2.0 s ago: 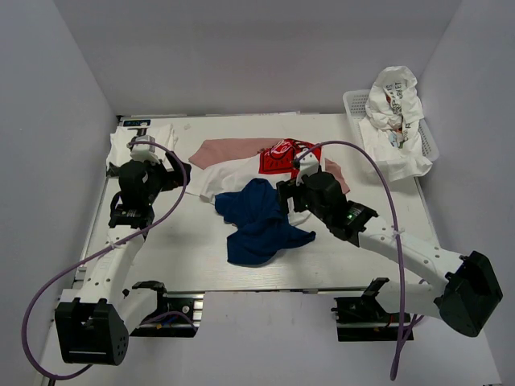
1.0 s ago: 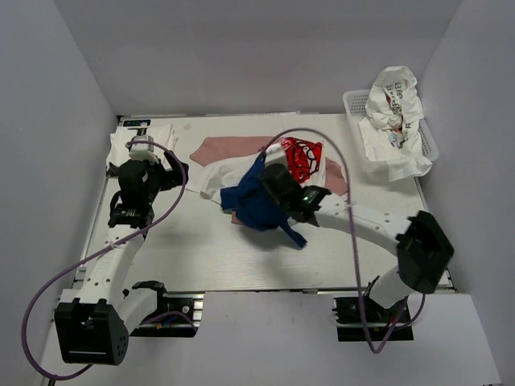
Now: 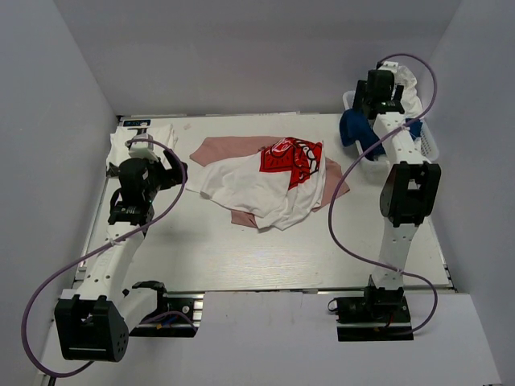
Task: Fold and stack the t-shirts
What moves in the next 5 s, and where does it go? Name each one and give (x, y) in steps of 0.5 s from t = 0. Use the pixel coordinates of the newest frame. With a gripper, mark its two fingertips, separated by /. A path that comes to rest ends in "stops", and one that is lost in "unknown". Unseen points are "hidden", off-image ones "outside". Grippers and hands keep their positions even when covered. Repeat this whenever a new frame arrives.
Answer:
white t-shirt with red print: (267, 181) (267, 181) (283, 164) (365, 108) (415, 106) (400, 134) stops
pink t-shirt with pixel graphic: (272, 175) (272, 175) (272, 175) (272, 175) (272, 175) (272, 175) (272, 175) (269, 174) (260, 171) (267, 177) (290, 202)
robot's left gripper: (161, 169)/(186, 164) (163, 170)/(187, 165) (163, 170)/(188, 165) (164, 171)/(188, 166) (164, 172)/(188, 166) (173, 165)/(195, 158) (192, 163)/(210, 157) (199, 160)/(199, 160) (158, 117)/(158, 117) (77, 120)/(77, 120) (154, 161)/(156, 159)
robot's right gripper: (363, 106)/(388, 110) (287, 151)/(310, 145) (292, 158)/(292, 158) (401, 48)/(401, 48) (388, 85)/(412, 92) (330, 132)/(357, 134) (301, 202)/(325, 198) (315, 198)/(315, 198) (378, 125)/(378, 125) (495, 104)/(495, 104) (382, 89)/(382, 89)

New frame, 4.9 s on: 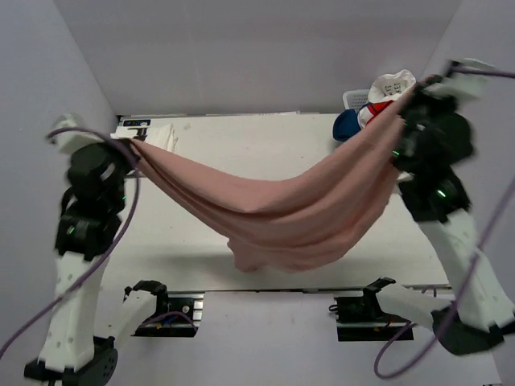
pink t-shirt with pixel graphic: (294, 199) (282, 210) (282, 211) (282, 211) (282, 209) (284, 200) (285, 196) (286, 195) (286, 195) (267, 187) (263, 152)
robot's left gripper: (127, 138)/(127, 138) (151, 199)/(173, 183) (144, 208)/(163, 190) (149, 208)/(163, 195) (163, 202)/(163, 202) (150, 186)/(157, 179) (157, 206)/(171, 194) (157, 217)/(173, 202) (163, 216)/(172, 208) (162, 174)/(162, 174) (100, 107)/(100, 107)
robot's right gripper: (429, 78)/(429, 78) (325, 140)/(350, 137) (278, 219)/(301, 211) (255, 279)/(272, 259) (264, 262)/(264, 262) (283, 222)/(283, 222) (302, 210)/(302, 210) (305, 206)/(305, 206) (304, 203)/(304, 203) (314, 178)/(314, 178) (375, 103)/(375, 103)

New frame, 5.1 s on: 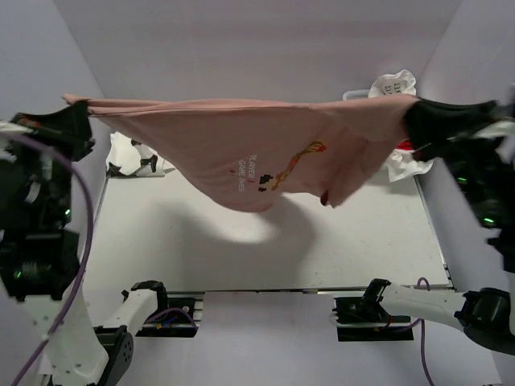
pink t-shirt with pixel graphic: (263, 144) (254, 193) (260, 222) (267, 214) (267, 212) (259, 204) (256, 203) (256, 203) (252, 201) stops
robot's left gripper: (80, 99)/(80, 99) (78, 97)/(78, 97) (148, 180)/(168, 163) (154, 166)/(174, 150) (190, 179)/(209, 168) (171, 181)/(189, 167) (164, 170)/(185, 157) (158, 199)/(180, 185) (159, 199)/(181, 184) (162, 203)/(184, 190) (167, 208)/(188, 196)
robot's right gripper: (402, 93)/(402, 93) (420, 60)/(420, 60) (303, 128)/(324, 117) (300, 151)/(325, 147) (311, 188)/(334, 188) (298, 171)/(319, 168) (307, 173)/(330, 172) (332, 218)/(342, 220) (312, 203)/(312, 203) (274, 202)/(292, 200) (293, 192)/(312, 194)

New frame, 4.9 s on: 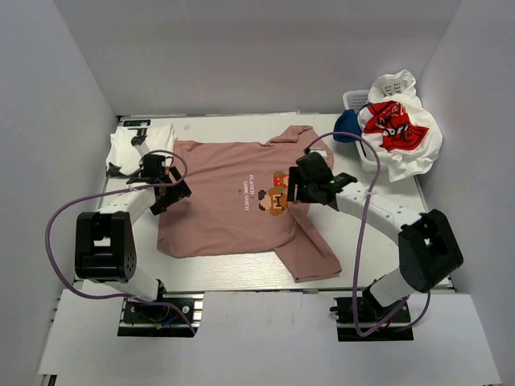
pink t-shirt with pixel graphic: (251, 200) (251, 200) (253, 200) (255, 200) (257, 200) (259, 199) (260, 198) (261, 193) (262, 188) stops
robot's left gripper: (166, 208)/(187, 195) (168, 210)/(189, 197) (168, 210)/(188, 197) (166, 208)/(187, 196) (165, 207)/(186, 195) (169, 183)/(190, 171) (177, 171)/(196, 160) (175, 168)/(195, 157) (169, 217)/(191, 202) (171, 235)/(186, 225) (181, 235)/(181, 235)
robot's right gripper: (289, 195)/(310, 196) (293, 191)/(309, 193) (297, 191)/(301, 192) (330, 197)/(330, 197) (348, 201)/(371, 202) (312, 188)/(336, 191) (302, 169)/(324, 172) (302, 164)/(324, 164) (319, 185)/(344, 191) (332, 207)/(357, 216) (338, 233)/(363, 242)

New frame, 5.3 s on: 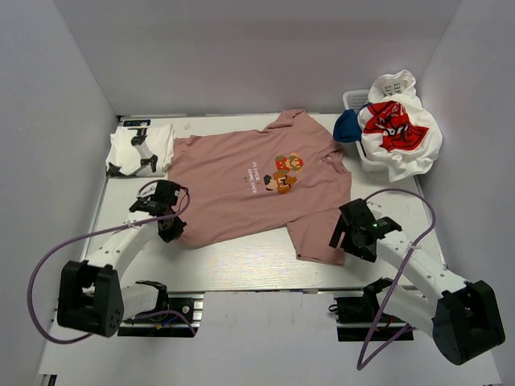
pink t-shirt with pixel graphic: (262, 186) (262, 189) (264, 198) (262, 192) (262, 183) (262, 179) (262, 179) (262, 179) (261, 179) (261, 178) (260, 182)
robot's left gripper: (178, 236)/(178, 236) (177, 239)/(177, 239) (176, 251)/(176, 251) (175, 230)/(175, 230) (166, 207)/(166, 207) (153, 198)/(168, 180) (154, 211)/(172, 193) (155, 218)/(174, 200) (153, 216)/(172, 198) (152, 215)/(171, 196) (174, 210)/(193, 195)
robot's right gripper: (336, 246)/(361, 256) (337, 257)/(337, 257) (348, 256)/(348, 256) (337, 226)/(337, 226) (335, 178)/(335, 178) (316, 151)/(329, 155) (305, 187)/(323, 189) (300, 191)/(309, 191) (296, 167)/(296, 167) (288, 162)/(310, 163) (316, 190)/(337, 198)

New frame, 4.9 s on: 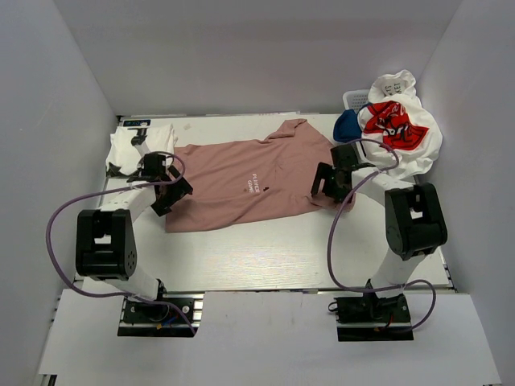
pink t-shirt with pixel graphic: (261, 178) (260, 193) (262, 211) (262, 213) (262, 213) (262, 213) (262, 215) (261, 219) (262, 226) (262, 231) (262, 231)
robot's left gripper: (171, 209)/(189, 194) (171, 221)/(189, 205) (163, 220)/(182, 202) (161, 191)/(178, 177) (168, 179)/(174, 174) (173, 176)/(173, 176) (172, 182)/(172, 182) (170, 182)/(170, 182) (166, 199)/(166, 199) (151, 236)/(172, 220) (171, 219)/(192, 203)
robot's right gripper: (313, 193)/(335, 200) (322, 214)/(342, 225) (332, 212)/(354, 224) (318, 163)/(341, 171) (305, 154)/(327, 158) (295, 149)/(307, 151) (308, 153)/(308, 153) (334, 174)/(334, 174) (345, 196)/(345, 196) (339, 235)/(364, 244) (315, 213)/(338, 220)

